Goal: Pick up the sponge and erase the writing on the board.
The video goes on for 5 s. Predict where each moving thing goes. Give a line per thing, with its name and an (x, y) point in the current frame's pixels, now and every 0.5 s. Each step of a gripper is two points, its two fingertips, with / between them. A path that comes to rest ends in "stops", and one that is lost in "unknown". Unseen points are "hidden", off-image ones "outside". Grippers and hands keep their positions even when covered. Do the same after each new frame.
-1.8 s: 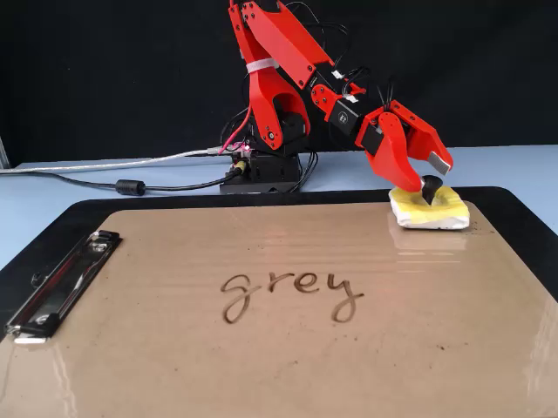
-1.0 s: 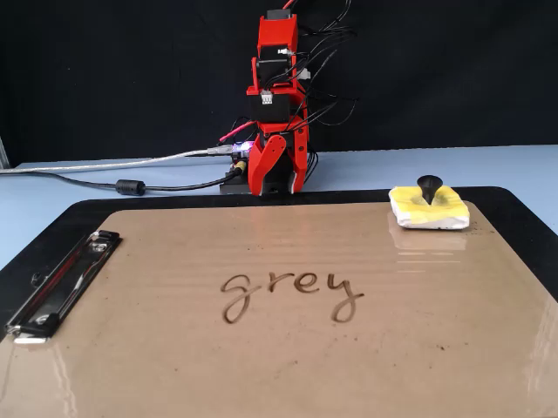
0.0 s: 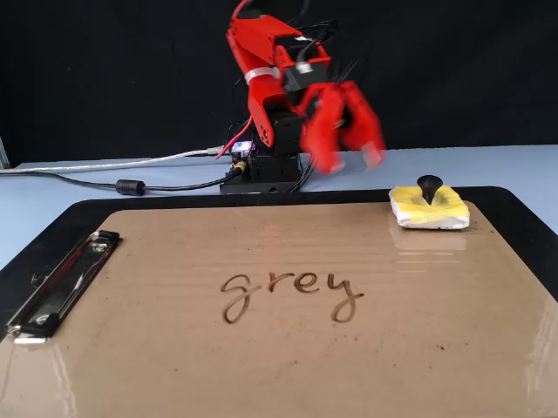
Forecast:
yellow and white sponge with black knob: (429, 206) (429, 206) (429, 207) (429, 207) (417, 213) (351, 236) (286, 259) (248, 280) (229, 298) (217, 312) (233, 307)
red robot gripper: (332, 172)/(375, 165) (379, 182)/(414, 170) (417, 192)/(446, 175) (424, 200)/(448, 185) (415, 212)/(435, 199) (345, 233)/(366, 227) (275, 255)/(296, 256) (233, 277)/(254, 281) (209, 299)/(228, 303) (194, 316)/(212, 319) (212, 311)/(230, 314)

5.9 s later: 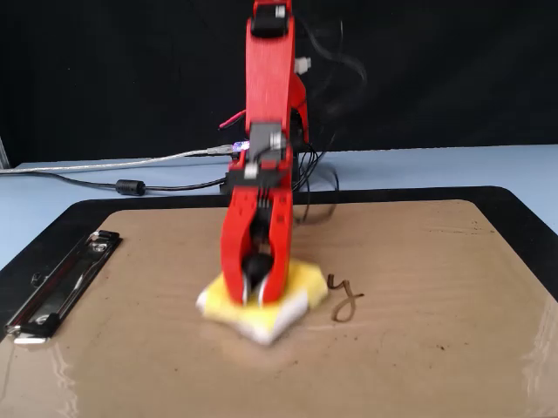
yellow and white sponge with black knob: (262, 296) (296, 242) (311, 238) (318, 253) (321, 286) (324, 319) (342, 340) (399, 259) (448, 208) (458, 210) (451, 208)
red robot gripper: (244, 302)/(262, 303) (285, 246)/(301, 245) (303, 243)/(317, 242) (311, 258)/(327, 257) (313, 291)/(330, 291) (315, 325)/(334, 324) (336, 347)/(356, 347) (405, 267)/(420, 262) (465, 215)/(475, 207) (451, 216)/(473, 201) (397, 214)/(441, 190)

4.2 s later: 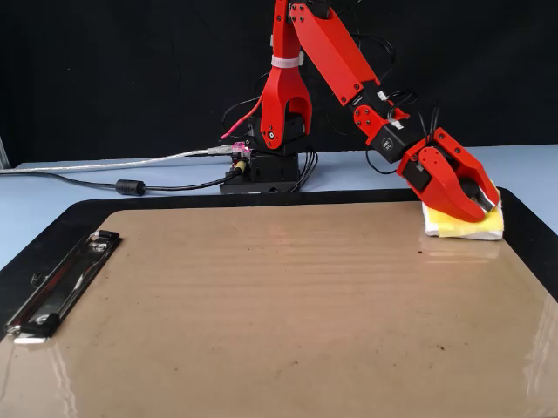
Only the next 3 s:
yellow and white sponge with black knob: (463, 211) (455, 209) (449, 207) stops
red robot gripper: (483, 217)/(492, 208) (429, 215)/(460, 197) (336, 181)/(386, 168) (223, 202)/(262, 203) (224, 206)/(262, 207) stops

